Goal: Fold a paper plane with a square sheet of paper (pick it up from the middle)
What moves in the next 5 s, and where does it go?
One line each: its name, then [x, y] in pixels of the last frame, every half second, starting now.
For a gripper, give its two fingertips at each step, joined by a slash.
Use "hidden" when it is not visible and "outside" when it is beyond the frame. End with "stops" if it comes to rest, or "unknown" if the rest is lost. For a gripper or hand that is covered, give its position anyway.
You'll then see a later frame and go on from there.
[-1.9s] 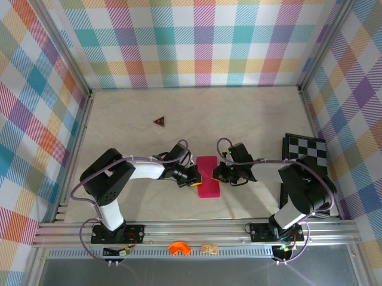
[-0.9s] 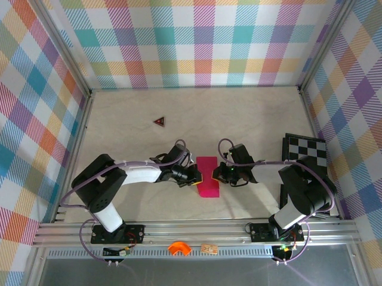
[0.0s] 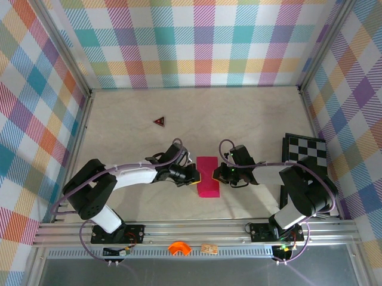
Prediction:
robot's left gripper: [200, 180]/[200, 180] [201, 188]/[201, 188] [196, 190]/[196, 190] [202, 190]/[203, 190] [195, 195]/[195, 195] [206, 189]/[206, 189] [200, 199]/[200, 199] [209, 185]/[209, 185] [203, 196]/[203, 196] [188, 193]/[188, 193] [202, 160]/[202, 160]
robot's right gripper: [214, 177]/[214, 177] [214, 177]/[215, 177] [215, 177]/[215, 177] [215, 177]/[216, 178] [215, 178]/[216, 178] [216, 178]/[216, 178] [216, 178]/[216, 178] [216, 178]/[217, 178] [217, 178]/[217, 178] [216, 177]/[217, 177] [221, 172]/[224, 173]

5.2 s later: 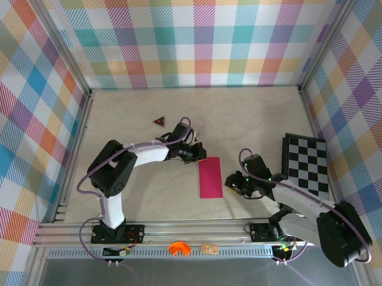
folded pink paper: [210, 178] [210, 178] [210, 178] [210, 178] [211, 179] [209, 177] [204, 172] stops
robot's left gripper: [206, 157]/[206, 157] [206, 160]/[206, 160] [205, 162]/[206, 162] [206, 162]/[206, 162] [206, 162]/[206, 162] [205, 153]/[206, 153] [193, 156]/[198, 157] [201, 180]/[209, 188] [206, 181]/[214, 195] [206, 181]/[210, 188] [207, 184]/[208, 185]
robot's right gripper: [226, 184]/[230, 187] [222, 188]/[227, 192] [217, 191]/[224, 197] [214, 182]/[219, 187] [215, 175]/[217, 177] [214, 174]/[215, 174] [209, 170]/[210, 171] [210, 169]/[210, 170] stops

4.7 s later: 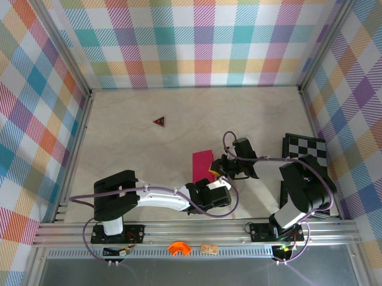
robot's left gripper: [206, 182]/[209, 186] [206, 183]/[207, 183] [205, 182]/[208, 185] [202, 185]/[205, 188] [202, 182]/[206, 185] [205, 182]/[205, 182] [207, 181]/[207, 181] [208, 180]/[208, 180] [210, 179]/[210, 179] [210, 179]/[210, 179] [208, 176]/[208, 177]
robot's right gripper: [210, 170]/[211, 171] [217, 165]/[221, 168] [229, 170]/[234, 174] [227, 173]/[232, 176] [225, 174]/[230, 177] [225, 176]/[229, 179] [219, 186]/[219, 186] [216, 185]/[216, 185] [219, 179]/[220, 180] [216, 182]/[216, 182] [218, 184]/[219, 184]

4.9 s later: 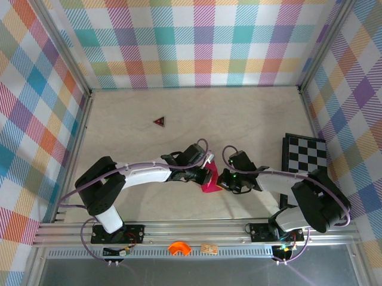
robot's left gripper: [209, 177]/[209, 177] [205, 176]/[205, 176] [203, 178]/[203, 178] stops

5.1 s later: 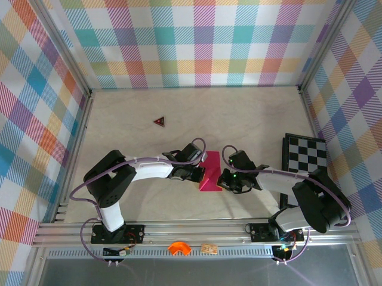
robot's right gripper: [219, 185]/[219, 185] [219, 185]/[220, 185] [220, 185]/[220, 185] [220, 185]/[220, 185] [220, 185]/[220, 185] [220, 185]/[220, 185] [220, 184]/[222, 185] [215, 173]/[216, 173] [210, 169]/[210, 170] [215, 175]/[215, 175] [220, 173]/[221, 173]

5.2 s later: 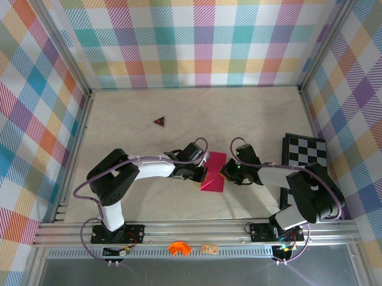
robot's left gripper: [204, 176]/[204, 176] [204, 176]/[204, 176] [204, 176]/[204, 176] [204, 176]/[204, 176] [204, 176]/[204, 176] [196, 171]/[202, 173] [210, 178]/[210, 178] [211, 182]/[211, 182] [209, 186]/[209, 186] [203, 189]/[203, 189] [202, 186]/[202, 186]
robot's right gripper: [222, 173]/[222, 173] [225, 172]/[225, 172] [225, 168]/[225, 168] [214, 172]/[214, 172] [216, 176]/[216, 176] [217, 176]/[217, 176] [218, 175]/[218, 175] stops

